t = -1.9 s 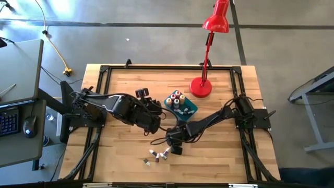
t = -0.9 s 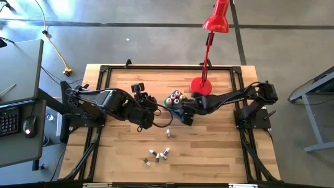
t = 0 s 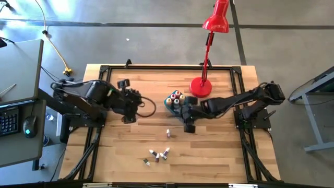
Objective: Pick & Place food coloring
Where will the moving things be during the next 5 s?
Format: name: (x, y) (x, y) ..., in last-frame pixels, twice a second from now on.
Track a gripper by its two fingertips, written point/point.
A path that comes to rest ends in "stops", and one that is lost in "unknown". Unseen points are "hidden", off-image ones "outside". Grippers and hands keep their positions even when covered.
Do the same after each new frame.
dark blue food coloring bottle: (153, 153) (153, 153) (153, 153) (153, 153) (153, 153) (153, 153) hidden hidden hidden (167, 135) (179, 110)
robot's left gripper: (139, 97)/(140, 103) (148, 137)/(146, 142) (153, 142)/(152, 147) (154, 142)/(153, 147) (155, 145)/(153, 150) (154, 150)/(152, 155) (154, 151)/(151, 155) (154, 149)/(152, 154) (155, 149)/(153, 152) (166, 137)/(165, 138) (180, 109)/(180, 111)
robot's right gripper: (181, 118)/(181, 113) (185, 123)/(185, 119) (184, 123)/(185, 119) (184, 123)/(184, 119) (184, 124)/(184, 120) (184, 124)/(184, 120) (184, 124)/(184, 120) (183, 124)/(184, 120) (183, 124)/(184, 120) (189, 128)/(190, 124) (198, 133)/(199, 129)

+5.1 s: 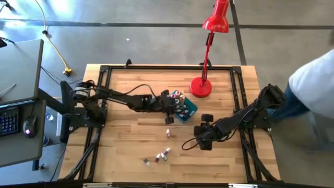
pink food coloring bottle: (169, 133) (169, 133) (169, 133) (169, 133) hidden hidden hidden hidden (181, 110) hidden (181, 110)
robot's left gripper: (179, 107)/(180, 109) (178, 104)/(179, 108) (167, 97)/(168, 101) (156, 98)/(157, 102) (153, 94)/(155, 99) (153, 95)/(154, 99) (152, 95)/(154, 99) (152, 95)/(153, 99) (153, 99)/(154, 103) stops
robot's right gripper: (199, 134)/(199, 130) (194, 132)/(195, 128) (172, 138)/(171, 134) (168, 138)/(166, 134) (168, 139)/(165, 136) (169, 136)/(166, 133) (170, 135)/(168, 133) (173, 125)/(172, 123) (186, 112)/(185, 108) (175, 118)/(174, 115) (170, 152)/(168, 148)

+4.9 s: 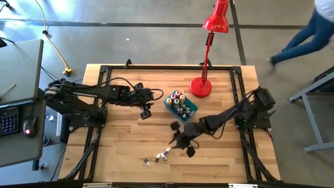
purple food coloring bottle: (166, 151) (166, 151) (169, 149) hidden hidden hidden hidden hidden hidden (178, 111) (178, 111)
dark green food coloring bottle: (147, 162) (147, 162) (147, 162) (147, 162) (147, 162) (147, 162) (147, 162) (147, 162) (147, 162) (155, 159) (165, 146)
robot's left gripper: (153, 99)/(154, 103) (153, 99)/(154, 103) (153, 99)/(154, 104) (153, 99)/(154, 104) (153, 100)/(154, 105) (153, 101)/(154, 106) (150, 141)/(147, 145) (147, 158)/(145, 162) (148, 159)/(145, 163) (153, 156)/(152, 157) (180, 121)/(179, 123)
robot's right gripper: (171, 147)/(169, 143) (167, 155)/(165, 152) (168, 152)/(167, 149) (170, 151)/(169, 149) (180, 117)/(179, 114) (180, 109)/(181, 104) (179, 114)/(179, 110) (179, 115)/(179, 110) (179, 115)/(179, 110) (193, 119)/(193, 114) (201, 123)/(202, 118)

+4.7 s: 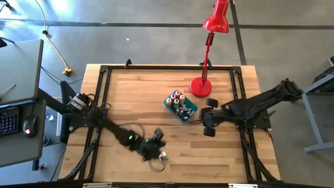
dark green food coloring bottle: (159, 156) (168, 139) (178, 122) (185, 109) stops
red food coloring bottle: (160, 157) (160, 157) (160, 157) (160, 157) (160, 157) (160, 157) hidden (154, 160) (154, 160) (154, 160) hidden
olive green food coloring bottle: (165, 156) (165, 156) (165, 156) (164, 156) (164, 156) hidden hidden hidden hidden (178, 123) (178, 123)
robot's left gripper: (164, 145)/(163, 147) (182, 111)/(182, 113) (183, 108)/(183, 113) (179, 104)/(178, 110) (167, 99)/(166, 105) (164, 99)/(163, 105) (163, 100)/(162, 106) (163, 100)/(162, 107) (162, 100)/(161, 106) (161, 105)/(160, 111) (152, 149)/(153, 155)
robot's right gripper: (199, 121)/(200, 116) (200, 126)/(201, 121) (198, 126)/(198, 121) (187, 128)/(187, 123) (170, 154)/(167, 149) (165, 160)/(161, 156) (168, 158)/(164, 155) (168, 146)/(165, 142) (181, 130)/(181, 125) (178, 130)/(179, 126) (178, 129)/(179, 124)

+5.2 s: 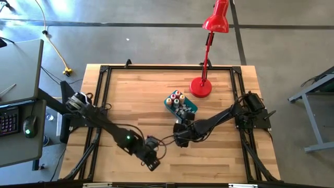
robot's left gripper: (152, 156)/(155, 160) (153, 157)/(156, 161) (152, 156)/(155, 161) (156, 152)/(157, 154) (181, 116)/(182, 119) (186, 107)/(187, 110) (179, 103)/(181, 107) (167, 98)/(168, 102) (164, 98)/(165, 102) stops
robot's right gripper: (179, 129)/(180, 125) (187, 138)/(188, 133) (189, 137)/(191, 132) (191, 141)/(192, 136) (199, 144)/(201, 138) (199, 142)/(201, 136) (194, 137)/(196, 132) (176, 134)/(179, 130) (174, 127)/(177, 124) (177, 124)/(180, 121) (178, 127)/(181, 124)

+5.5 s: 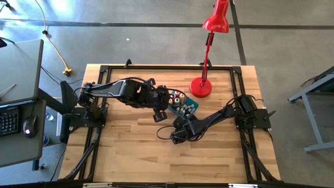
robot's left gripper: (164, 98)/(165, 102) (164, 98)/(165, 102) (164, 99)/(165, 103) (151, 100)/(152, 105) (134, 110)/(134, 115) (128, 108)/(128, 112) (134, 107)/(134, 111) stops
robot's right gripper: (179, 127)/(180, 125) (180, 120)/(181, 118) (189, 110)/(192, 107) (193, 103)/(196, 98) (211, 119)/(212, 115) (215, 121)/(214, 117) (219, 123)/(219, 118) (219, 129)/(218, 124) (214, 120)/(213, 115) (213, 116)/(213, 111) (213, 116)/(213, 111)

